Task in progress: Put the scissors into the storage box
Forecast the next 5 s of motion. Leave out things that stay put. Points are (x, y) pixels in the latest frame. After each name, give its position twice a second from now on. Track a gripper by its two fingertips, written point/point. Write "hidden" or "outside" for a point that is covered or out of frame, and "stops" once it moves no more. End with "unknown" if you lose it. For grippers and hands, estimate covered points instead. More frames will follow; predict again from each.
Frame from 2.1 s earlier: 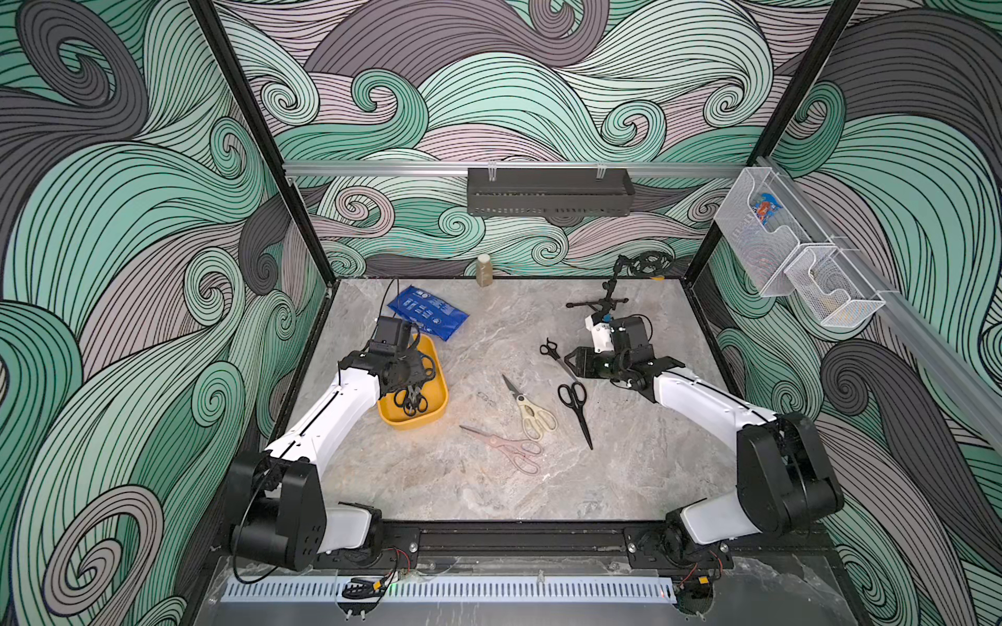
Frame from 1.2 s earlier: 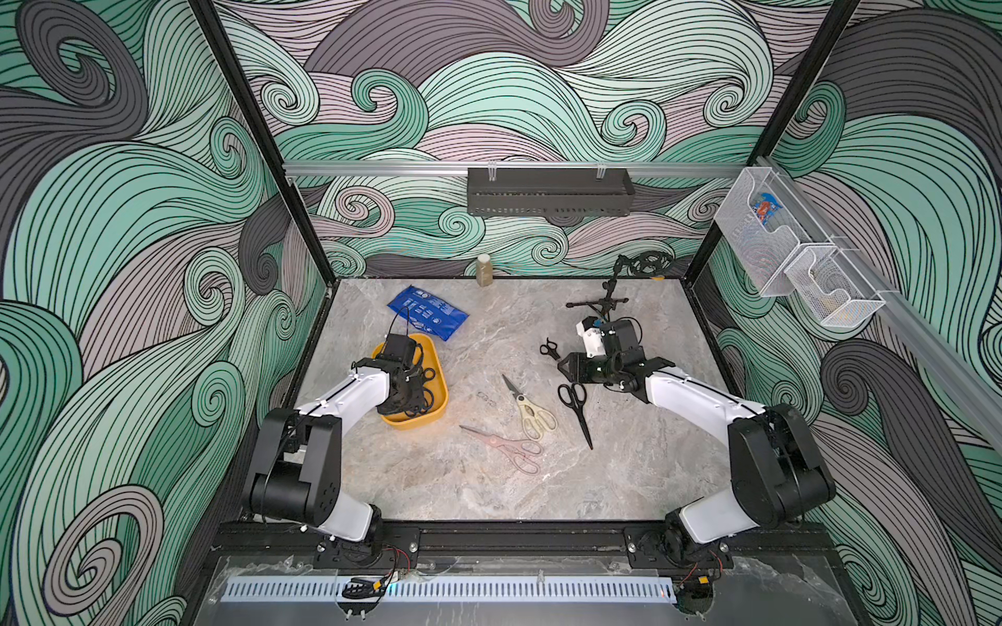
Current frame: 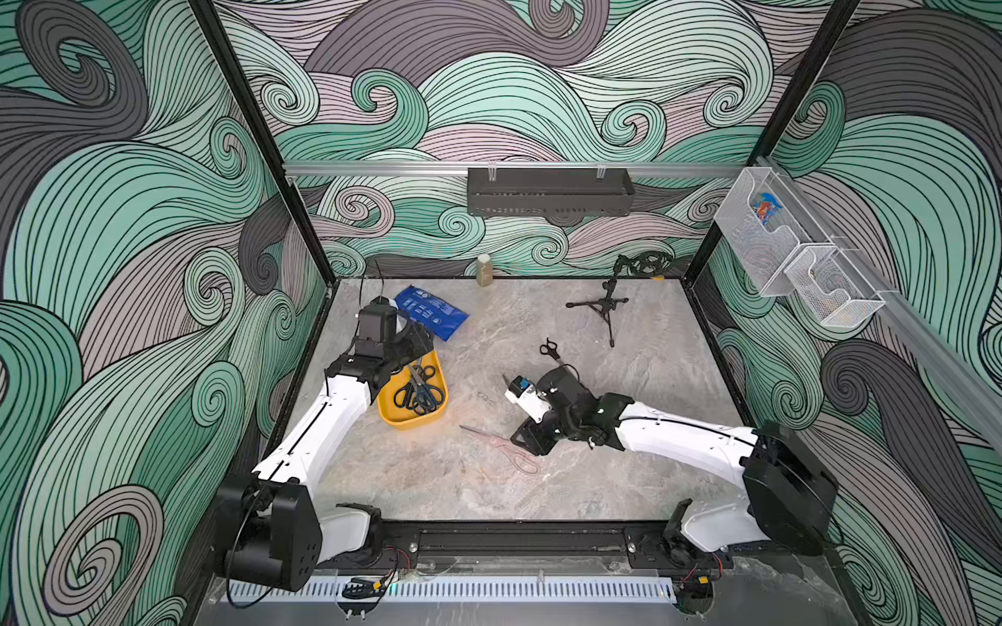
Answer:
robot's left gripper: (414, 343)/(431, 333) (392, 349)/(407, 333) (395, 346)/(409, 333) (419, 363)/(436, 354) (458, 416)/(479, 412) (488, 450)/(511, 452) (495, 458)/(517, 463) (474, 449)/(496, 454) (474, 449)/(488, 453) (481, 450)/(487, 452) (483, 449)/(485, 450)
robot's right gripper: (512, 442)/(524, 429) (482, 466)/(490, 449) (475, 450)/(485, 435) (486, 411)/(497, 399) (509, 364)/(526, 356) (555, 370)/(575, 367) (563, 368)/(583, 366) stops

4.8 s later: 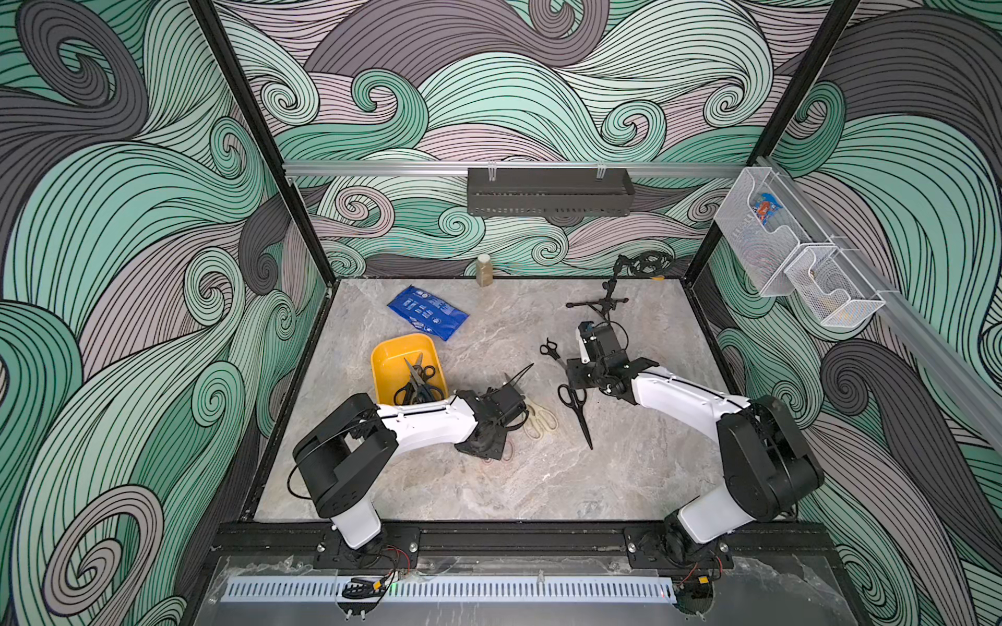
pink scissors: (501, 435) hidden (440, 363) (431, 379) (429, 387) (428, 389) (426, 390) hidden (424, 387) stops
robot's left gripper: (483, 450)/(485, 450) (470, 439)/(472, 439) (444, 376)/(446, 376) (404, 388)/(406, 387) (411, 396)/(413, 396) (409, 403)/(416, 403) (403, 378)/(421, 375) (456, 371)/(474, 368) (498, 416)/(516, 415) (517, 429)/(534, 432) (507, 423)/(525, 427)

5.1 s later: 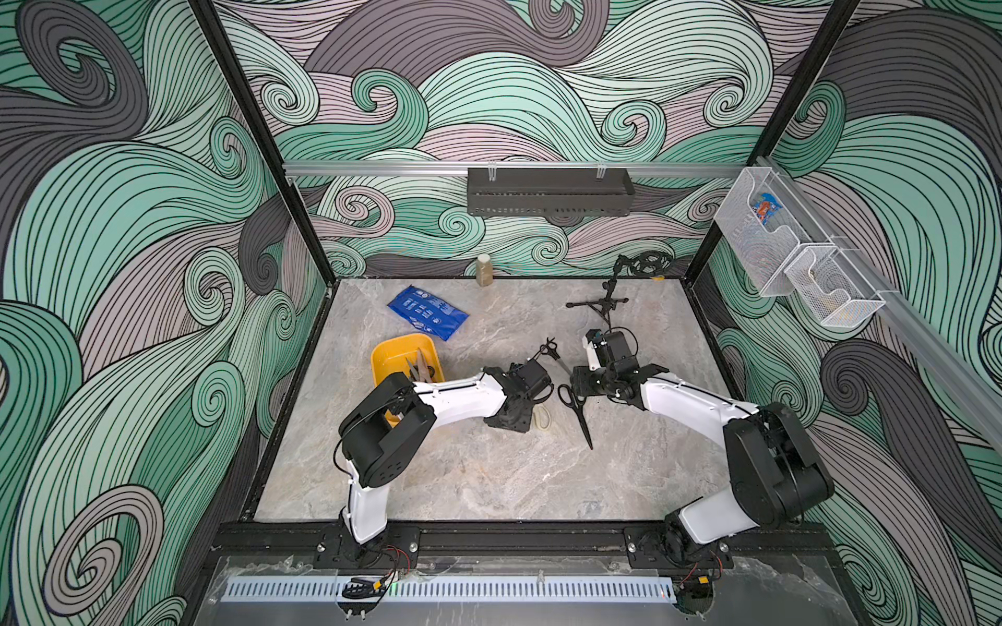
cream kitchen scissors: (532, 402) (531, 404) (531, 404) (531, 404) (531, 404) (532, 403) (517, 392) (470, 364) (412, 373) (420, 387) (420, 389)
robot's left gripper: (501, 419)/(519, 423) (496, 413)/(514, 416) (501, 413)/(513, 416) (503, 417)/(513, 419) (506, 417)/(511, 419) (508, 417)/(510, 418) (488, 403)/(490, 404) (442, 387)/(445, 387) (389, 397)/(391, 396) (403, 416)/(405, 415) (397, 412)/(410, 402)

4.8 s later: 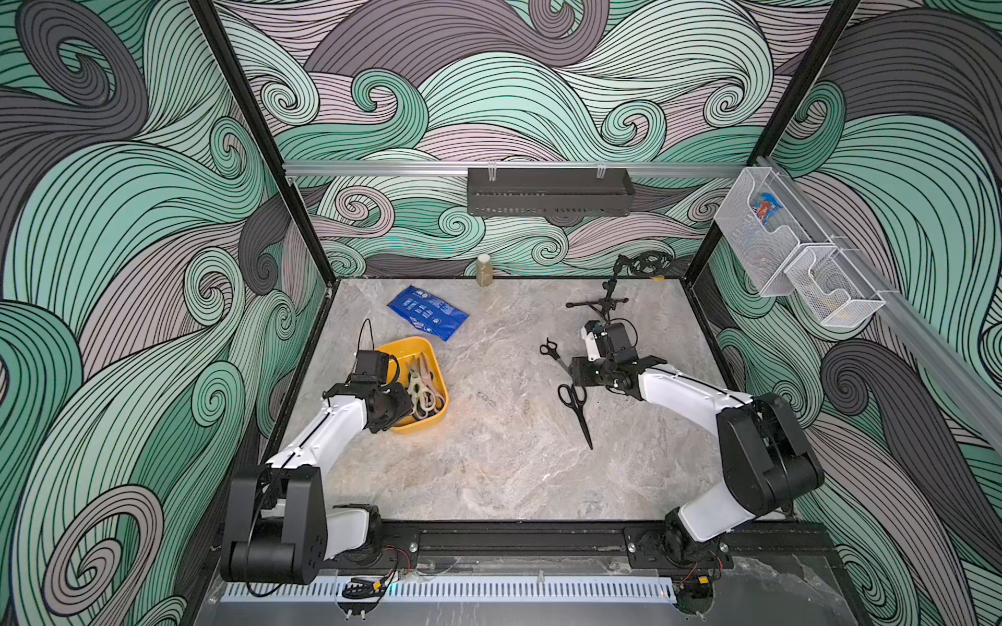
small black scissors: (556, 355) (556, 355) (556, 355) (556, 355) (556, 357) (547, 364) (527, 380) (518, 389) stops
robot's left gripper: (398, 416)/(410, 407) (396, 380)/(410, 370) (399, 358)/(413, 351) (400, 348)/(413, 341) (404, 349)/(417, 343) (411, 349)/(423, 342) (423, 350)/(434, 344) (448, 352)/(462, 350) (472, 352)/(485, 353) (496, 373)/(505, 378) (498, 370)/(506, 375)
robot's right gripper: (569, 370)/(589, 369) (569, 371)/(588, 370) (561, 362)/(578, 361) (554, 346)/(565, 344) (550, 348)/(561, 345) (532, 356)/(543, 353) (511, 374)/(521, 371) (502, 375)/(517, 368) (548, 356)/(565, 353) (563, 362)/(580, 360) (566, 360)/(583, 358)

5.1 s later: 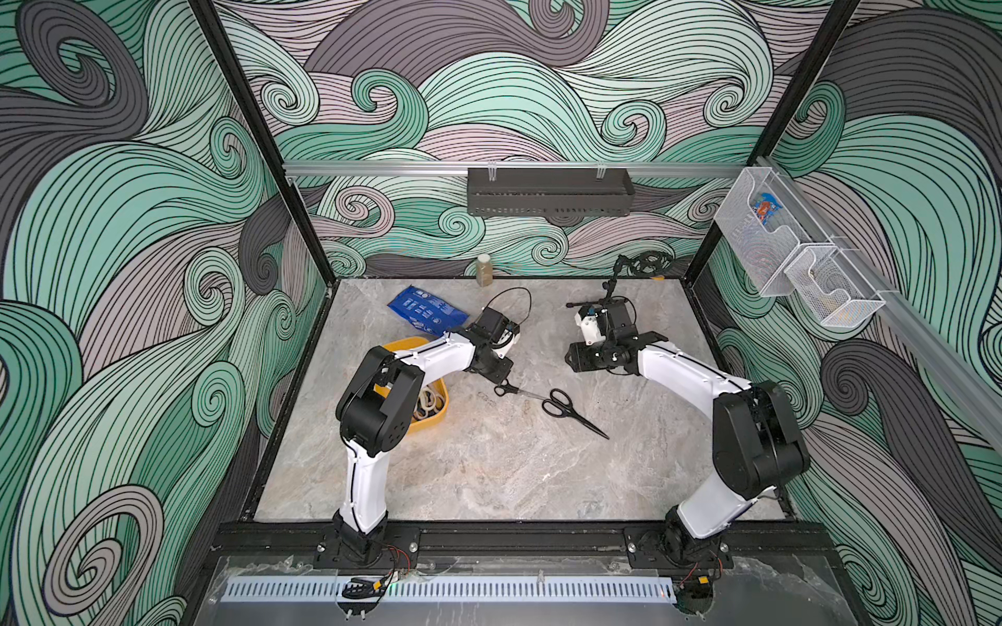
small black scissors: (517, 390) (517, 390) (523, 385) (524, 377) (511, 363) (493, 347) (413, 347) (401, 380) (399, 386) (397, 392) (396, 394)
robot's left gripper: (498, 370)/(506, 375) (496, 374)/(504, 379) (499, 377)/(504, 381) (500, 377)/(501, 378) (500, 375)/(500, 375) (481, 348)/(482, 349) (412, 348)/(413, 348) (393, 388)/(394, 387) (395, 409)/(396, 408) (390, 407)/(405, 399) (389, 365)/(405, 357)
robot's right gripper: (566, 359)/(583, 358) (568, 358)/(585, 357) (570, 357)/(587, 356) (571, 357)/(588, 355) (573, 356)/(590, 355) (579, 337)/(597, 338) (576, 340)/(593, 342) (575, 345)/(591, 346) (575, 344)/(591, 346) (574, 345)/(591, 347) (563, 361)/(580, 361)

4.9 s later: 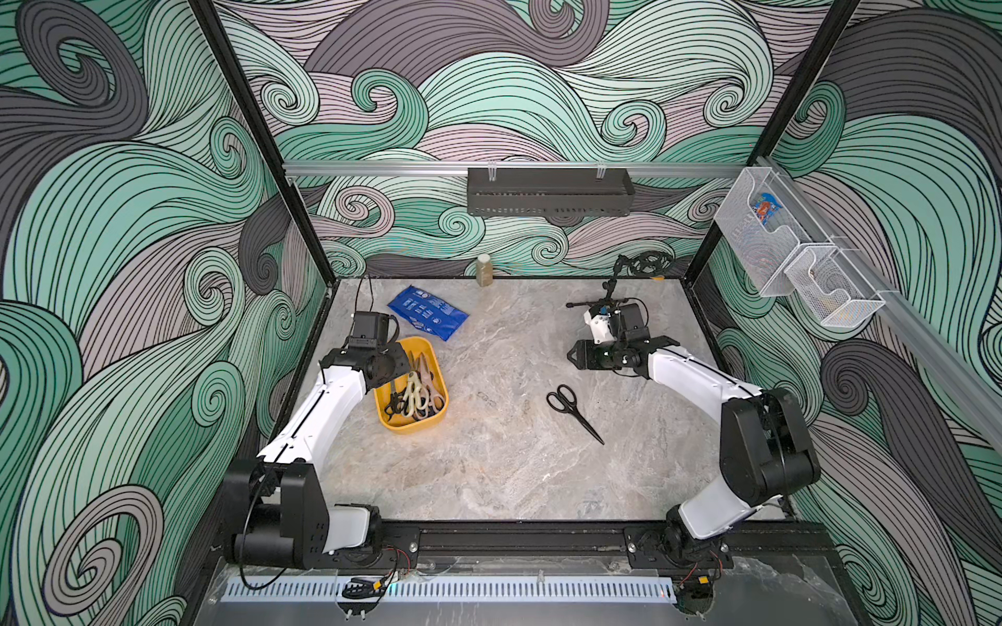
yellow storage box: (410, 385) (410, 385) (410, 385) (410, 385) (410, 385) (410, 385) (411, 384) (414, 384) (416, 385) (438, 384) (471, 383)
pink scissors: (427, 390) (427, 390) (427, 390) (427, 390) (427, 390) (427, 390) (429, 389) (431, 389) (433, 390) (456, 389) (489, 387)
cream kitchen scissors: (415, 390) (415, 390) (415, 390) (415, 390) (415, 390) (415, 390) (417, 389) (420, 389) (422, 390) (444, 389) (476, 387)
small black scissors: (396, 394) (395, 394) (394, 394) (394, 394) (394, 394) (394, 394) (396, 394) (398, 394) hidden hidden (456, 393)
large black scissors: (573, 412) (573, 412) (573, 412) (572, 412) (569, 414) (565, 401) (558, 380) (548, 378) (544, 375) (548, 372) (554, 368)
blue and black scissors: (421, 391) (421, 391) (421, 391) (421, 391) (421, 391) (421, 391) (422, 391) (425, 390) (427, 391) (450, 391) (483, 389)
robot's left gripper: (387, 370)/(403, 362) (398, 353)/(411, 344) (394, 348)/(406, 339) (390, 348)/(402, 338) (379, 349)/(391, 338) (349, 370)/(357, 356) (369, 374)/(375, 361) (409, 378)/(415, 367) (440, 384)/(446, 374) (464, 382)/(470, 372) (502, 372)/(509, 363)
robot's right gripper: (567, 357)/(584, 357) (552, 388)/(569, 384) (555, 401)/(569, 395) (554, 404)/(564, 399) (555, 403)/(562, 399) (551, 387)/(558, 384) (549, 361)/(554, 361) (540, 359)/(544, 359) (538, 353)/(542, 354) (538, 352)/(542, 353) (551, 346)/(555, 347)

